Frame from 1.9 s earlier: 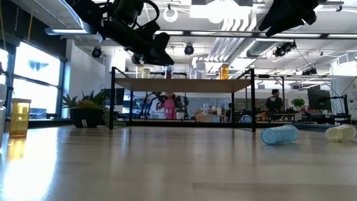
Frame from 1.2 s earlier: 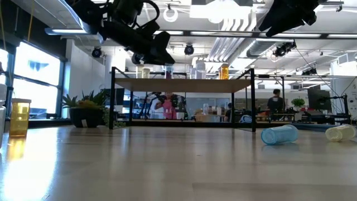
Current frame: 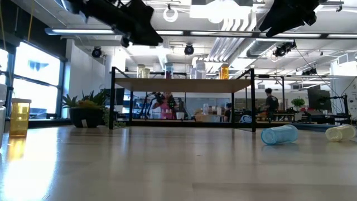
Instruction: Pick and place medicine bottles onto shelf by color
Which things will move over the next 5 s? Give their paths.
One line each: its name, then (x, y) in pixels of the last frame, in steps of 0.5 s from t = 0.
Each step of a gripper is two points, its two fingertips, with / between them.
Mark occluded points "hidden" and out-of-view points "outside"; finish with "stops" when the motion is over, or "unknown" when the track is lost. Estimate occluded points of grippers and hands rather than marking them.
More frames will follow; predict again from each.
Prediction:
robot's left gripper: (158, 43)/(162, 41) (138, 33)/(139, 28) (97, 52)/(95, 46) (41, 66)/(37, 61) (16, 71)/(8, 66) (23, 84)/(12, 79) (23, 101)/(15, 100) (23, 110)/(15, 110) (22, 126)/(16, 130) (25, 125)/(22, 129) (27, 131)/(27, 135)

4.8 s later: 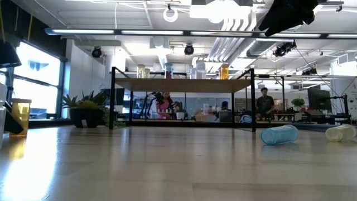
amber pill bottle with white cap: (20, 118) (22, 117) (22, 109) (62, 60) (99, 51) (136, 41) (156, 40) (165, 45) (173, 49) stops
robot's left gripper: (26, 130)/(26, 135) (31, 129)/(31, 132) (32, 122)/(32, 124) (71, 78)/(69, 78) (133, 37)/(132, 35) (156, 44)/(155, 41) (162, 64)/(162, 63) (172, 76)/(172, 75) (181, 67)/(182, 65) (183, 63)/(184, 62) (183, 63)/(184, 62)
robot's right gripper: (260, 30)/(265, 35) (260, 30)/(265, 35) (255, 24)/(260, 30) outside/(243, 6) outside/(236, 2) outside/(211, 1) (189, 2)/(190, 15) (170, 29)/(171, 39) (167, 32)/(168, 43) (168, 34)/(168, 40) (168, 34)/(168, 39)

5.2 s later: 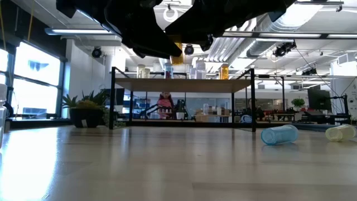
amber pill bottle with white cap: (175, 47) (186, 27) (213, 9) (248, 23) (244, 44) (233, 49) (230, 57) (226, 52) (228, 61) (229, 68) (228, 70)
robot's left gripper: (183, 63)/(184, 61) (182, 53)/(184, 49) (173, 34)/(175, 30) (164, 46)/(165, 43) (158, 42)/(158, 39) (137, 35)/(136, 33) (128, 49)/(128, 47) (131, 45)/(131, 42) stops
robot's right gripper: (168, 33)/(168, 39) (177, 14)/(177, 20) outside/(208, 1) (240, 14)/(241, 16) (237, 35)/(239, 37) (226, 42)/(229, 43) (224, 49)/(227, 51) (221, 44)/(223, 47) (224, 55)/(227, 57) (221, 64)/(224, 65) (222, 65)/(225, 65)

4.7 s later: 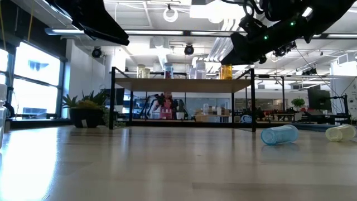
robot's right gripper: (221, 64)/(224, 65) (222, 65)/(226, 66) (221, 63)/(226, 65) (219, 56)/(224, 58) (216, 51)/(221, 53) (226, 50)/(229, 53) (250, 51)/(248, 59) (288, 80)/(292, 87) (319, 101)/(331, 104) (323, 118)/(332, 117) (289, 109)/(294, 113)

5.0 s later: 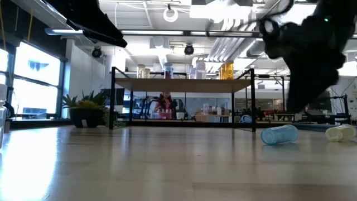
clear bottle with white cap: (1, 116) (1, 116) (1, 116) (1, 116) (1, 116) (1, 116) (1, 116) (2, 114) (3, 112) (58, 94) (122, 78)
robot's left gripper: (129, 47)/(126, 43) (105, 22)/(92, 4) (59, 24)/outside (17, 72)/outside outside outside outside (23, 157)/outside (24, 157)/(2, 162) (76, 126)/(61, 127) (146, 104)/(144, 103)
robot's right gripper: (289, 109)/(294, 113) (237, 80)/(239, 85) (222, 75)/(224, 80) (220, 75)/(222, 80) (217, 71)/(219, 76) (214, 67)/(216, 73) (212, 66)/(214, 71) (209, 61)/(210, 67) (209, 61)/(210, 66) (206, 54)/(207, 61) (206, 52)/(206, 59)

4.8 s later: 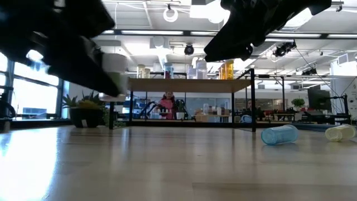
clear bottle with white cap: (113, 78) (136, 80) (156, 72) (165, 57) (159, 68) (159, 69) (160, 69) (160, 69) (161, 71) (171, 68) (186, 35)
robot's left gripper: (130, 104)/(125, 104) (154, 104)/(154, 104) (167, 88)/(168, 86) (176, 78)/(177, 74) (166, 93)/(166, 90) (164, 95)/(165, 93) (169, 88)/(171, 86) (169, 88)/(171, 86) (170, 87)/(172, 85) (169, 88)/(171, 86) (168, 76)/(170, 72)
robot's right gripper: (206, 54)/(207, 61) (201, 49)/(202, 55) (189, 36)/(189, 45) (179, 10)/(179, 22) (161, 33)/(162, 43) (151, 56)/(153, 64) (153, 58)/(154, 65) (154, 60)/(155, 65) (155, 62)/(156, 66) (164, 60)/(165, 63) (182, 33)/(183, 36)

